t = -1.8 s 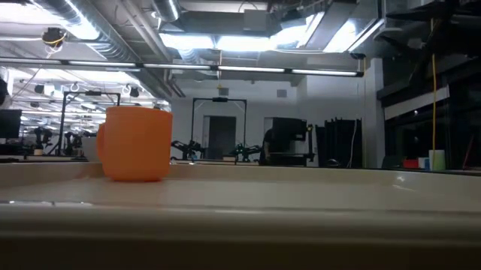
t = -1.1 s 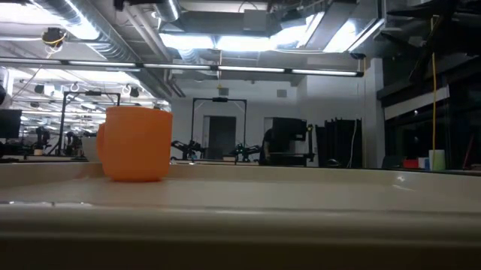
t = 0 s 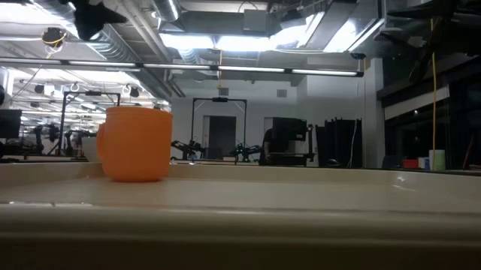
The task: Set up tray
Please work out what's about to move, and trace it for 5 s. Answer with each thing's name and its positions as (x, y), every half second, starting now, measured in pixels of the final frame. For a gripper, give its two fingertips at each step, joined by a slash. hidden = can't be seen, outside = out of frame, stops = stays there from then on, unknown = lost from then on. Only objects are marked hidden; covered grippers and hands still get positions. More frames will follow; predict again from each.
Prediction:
robot's left gripper: (126, 21)/outside (64, 35)/(49, 5) (63, 71)/(48, 60) (62, 68)/(45, 54) (18, 94)/outside outside outside outside outside outside outside
robot's right gripper: (387, 13)/(380, 32) (386, 15)/(380, 34) (384, 19)/(378, 38) (384, 19)/(378, 38) (385, 17)/(378, 37) (383, 23)/(377, 42) stops

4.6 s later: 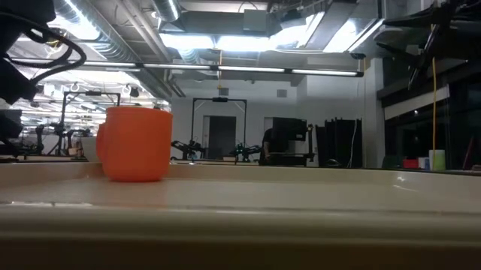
dark green plate: hidden hidden (1, 94) (15, 90) (39, 82) (62, 74) (69, 87) (63, 102) (60, 115) (65, 141) (68, 150)
robot's left gripper: outside outside outside outside outside (32, 127)/(32, 127) (57, 147)/(57, 147) (55, 151)/(55, 150) (48, 142)/(46, 140) (69, 144)/(68, 143) (66, 145)/(62, 141)

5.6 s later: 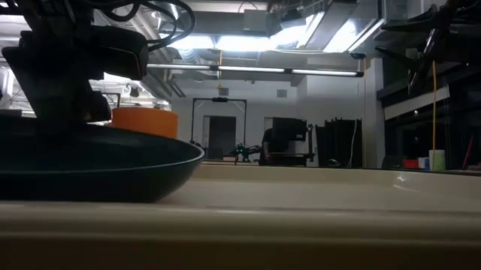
dark green plate: (71, 160) (78, 170) stops
robot's left gripper: (63, 146)/(54, 137) (70, 150)/(57, 132) (44, 128)/(30, 110) (141, 52)/(145, 44) (147, 49)/(152, 44) (155, 43)/(161, 37) (145, 64)/(151, 61) (121, 76)/(127, 76) (115, 120)/(117, 120) (114, 140)/(118, 140) (109, 149)/(112, 148)
robot's right gripper: (381, 28)/(375, 47) (381, 28)/(375, 47) (381, 28)/(375, 47) (381, 27)/(375, 46) (385, 15)/(378, 34) (374, 3)/(373, 20) (356, 4)/(358, 20) (346, 14)/(349, 29) stops

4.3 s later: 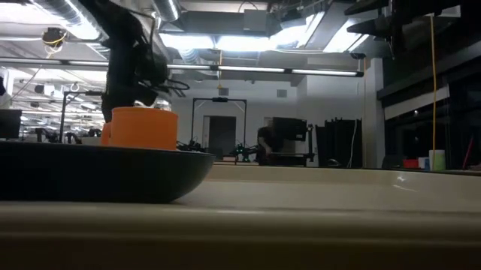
white ribbed bowl: (109, 151) (109, 151) (102, 148) (119, 104) (145, 43) (139, 19) (131, 15) (129, 25) (101, 53) (73, 80) (59, 94)
robot's left gripper: (112, 136)/(115, 135) (110, 145)/(114, 145) (108, 150)/(109, 150) (112, 107)/(112, 107) (154, 8)/(154, 8) outside outside outside outside outside outside
robot's right gripper: (343, 14)/(345, 30) (343, 14)/(346, 30) (343, 14)/(346, 30) (344, 15)/(346, 30) (343, 15)/(346, 31) (343, 16)/(346, 32) (347, 37)/(351, 52) stops

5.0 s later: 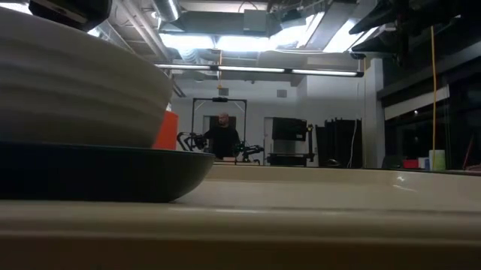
robot's left gripper: outside outside outside outside outside outside outside outside outside outside (150, 34)/(150, 34)
robot's right gripper: (348, 34)/(351, 50) (348, 34)/(351, 49) (349, 28)/(350, 46) outside/(340, 7) outside outside outside outside outside outside outside/(323, 16)

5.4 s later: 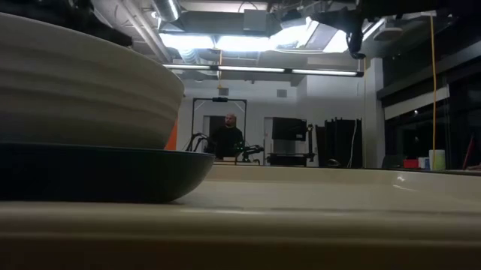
robot's left gripper: (133, 43)/(133, 43) (132, 40)/(132, 40) (135, 32)/(135, 32) (135, 34)/(135, 34) (163, 23)/(164, 22) (197, 20)/(198, 17) (190, 30)/(192, 28) (182, 35)/(183, 34) (180, 32)/(181, 30) stops
robot's right gripper: outside/(309, 16) (284, 36)/(287, 51) (275, 48)/(279, 63) (270, 41)/(275, 58) outside/(277, 15) (284, 0)/(290, 18) (301, 37)/(312, 51) (319, 77)/(337, 87) (311, 111)/(330, 123) (314, 115)/(333, 126) (346, 136)/(369, 141)

